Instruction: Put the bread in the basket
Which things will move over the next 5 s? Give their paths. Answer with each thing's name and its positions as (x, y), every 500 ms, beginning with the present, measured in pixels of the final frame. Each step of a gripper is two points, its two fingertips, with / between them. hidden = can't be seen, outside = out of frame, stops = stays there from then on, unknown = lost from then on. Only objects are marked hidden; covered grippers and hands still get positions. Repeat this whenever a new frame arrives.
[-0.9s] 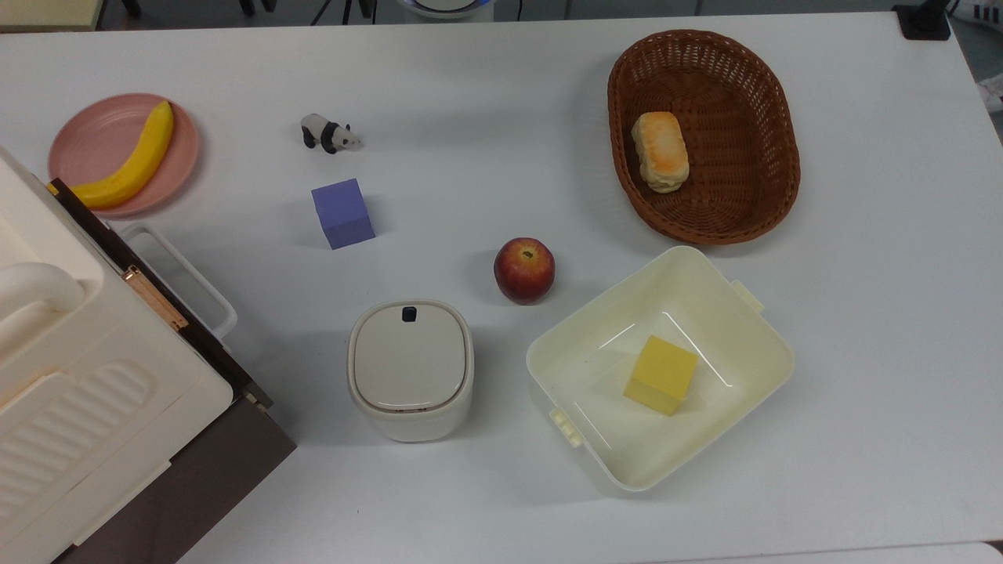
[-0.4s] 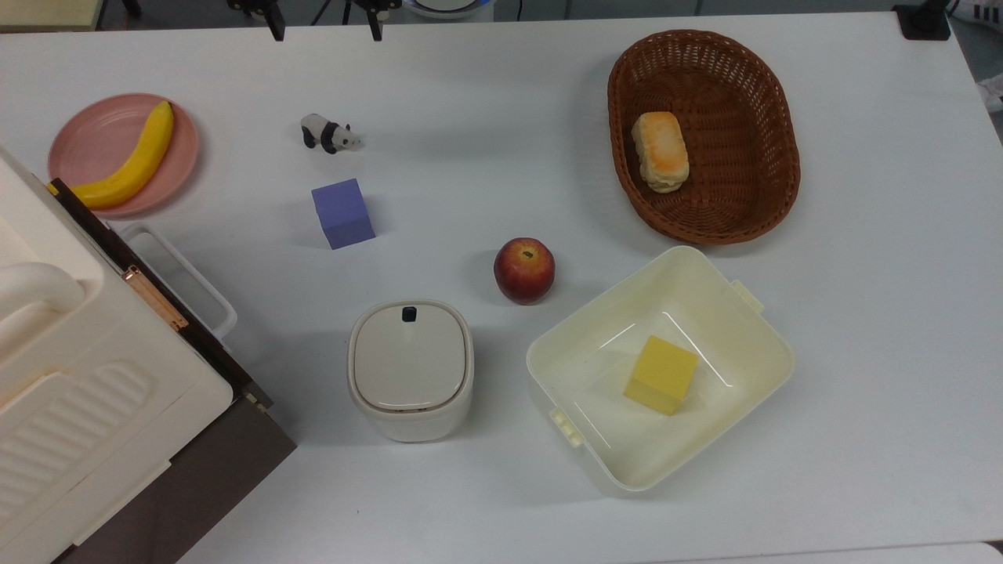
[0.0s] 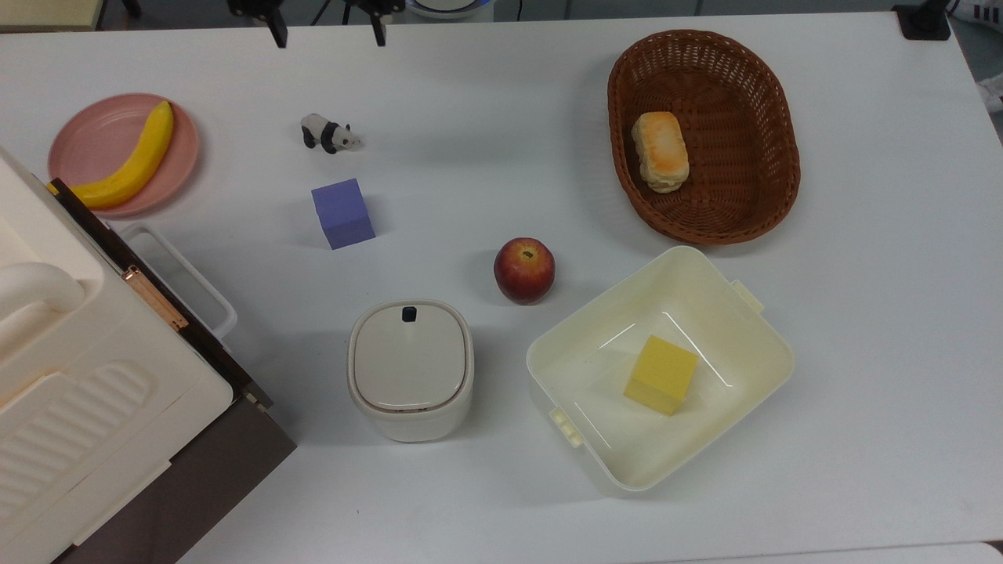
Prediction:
gripper: (291, 43)/(380, 41) (379, 101)/(458, 91) (414, 99)/(485, 92) (465, 145)/(520, 138) (497, 151)/(498, 151) (548, 133)/(549, 133) (655, 93)/(663, 92) (632, 101)/(693, 87) (606, 111)/(671, 99) (439, 97)/(516, 98) (357, 53)/(442, 58)

